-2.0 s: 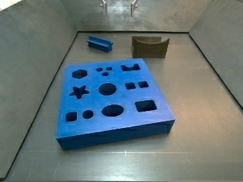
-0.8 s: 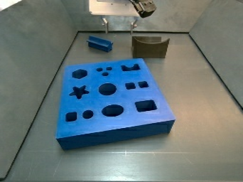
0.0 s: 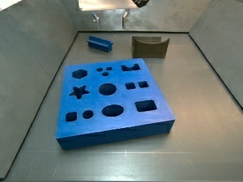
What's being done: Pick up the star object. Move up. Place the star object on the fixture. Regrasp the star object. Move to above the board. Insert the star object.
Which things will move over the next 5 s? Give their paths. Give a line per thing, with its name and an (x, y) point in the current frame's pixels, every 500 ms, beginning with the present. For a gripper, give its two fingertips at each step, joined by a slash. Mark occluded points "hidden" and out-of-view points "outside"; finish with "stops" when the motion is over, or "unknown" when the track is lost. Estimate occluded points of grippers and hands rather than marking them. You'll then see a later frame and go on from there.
blue star peg: (100, 44) (100, 44) (100, 44) (100, 44) (100, 44) (100, 44) (100, 44) (100, 44) (99, 41) (99, 34) (98, 27)
gripper: (123, 28)/(102, 30) (122, 27)/(102, 32) (119, 29)/(104, 36) (115, 32)/(102, 39) (108, 34)/(94, 41) (106, 41)/(93, 49) (103, 44)/(98, 48) (104, 44)/(98, 48) (102, 43)/(97, 47) (102, 37)/(96, 40) (102, 27)/(96, 30)

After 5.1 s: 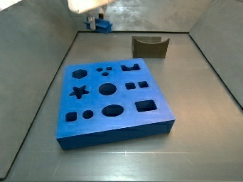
blue star peg: (98, 25) (97, 12) (98, 3) (106, 8) (117, 12) (127, 9) (135, 5) (141, 3) (147, 1) (149, 9) (150, 19)
gripper: (102, 25)/(95, 28) (101, 12)/(94, 14) (101, 1)/(93, 3) (112, 9)/(102, 11) (123, 13)/(113, 14) (133, 14)/(122, 14) (141, 3)/(130, 4) (147, 2)/(136, 2) (154, 2)/(143, 2) (157, 5)/(146, 5) (155, 24)/(145, 24)

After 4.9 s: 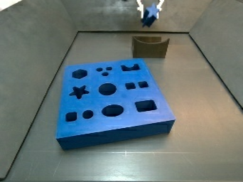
blue star peg: (150, 16) (150, 31) (150, 38) stops
gripper: (156, 21)/(145, 21) (155, 37)/(145, 37) (159, 41)/(141, 40) (164, 29)/(141, 28) (167, 13)/(143, 11) (172, 1)/outside (174, 2)/outside (172, 2)/outside outside outside outside

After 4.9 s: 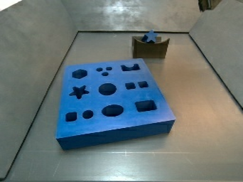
blue star peg: (149, 39) (149, 39) (149, 39) (149, 39) (149, 39) (150, 37) (158, 23) (165, 8) (168, 0) hidden hidden
gripper: outside outside (162, 20)/(139, 20) (161, 33)/(138, 33) (160, 40)/(139, 41) (156, 39)/(146, 40) (163, 26)/(152, 26) (173, 7)/(160, 6) outside outside outside

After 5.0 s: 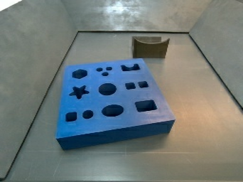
blue star peg: hidden hidden hidden hidden hidden (111, 1) (100, 17) (91, 37) (86, 54) (83, 66) (79, 72)
gripper: outside outside outside outside outside outside (114, 2)/outside (100, 43)/(84, 35) (97, 56)/(82, 48) (95, 65)/(80, 58) (89, 72)/(75, 65)

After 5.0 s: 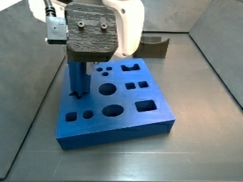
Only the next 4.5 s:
blue star peg: (79, 72) (71, 76) (73, 75) (78, 76) (83, 77) (84, 80) (86, 84) (87, 87) (86, 89) (84, 90)
blue board with shaped holes: (113, 103) (113, 104) (113, 104) (116, 104) (118, 105) (120, 106) (122, 107) (122, 107) (120, 106) (118, 106)
gripper: (89, 72)/(75, 65) (80, 75)/(65, 68) (82, 75)/(67, 68) (94, 74)/(78, 67) (92, 78)/(77, 72) (91, 85)/(77, 80) (92, 89)/(78, 84) (95, 88)/(81, 84) (94, 89)/(81, 85) (88, 90)/(76, 86)

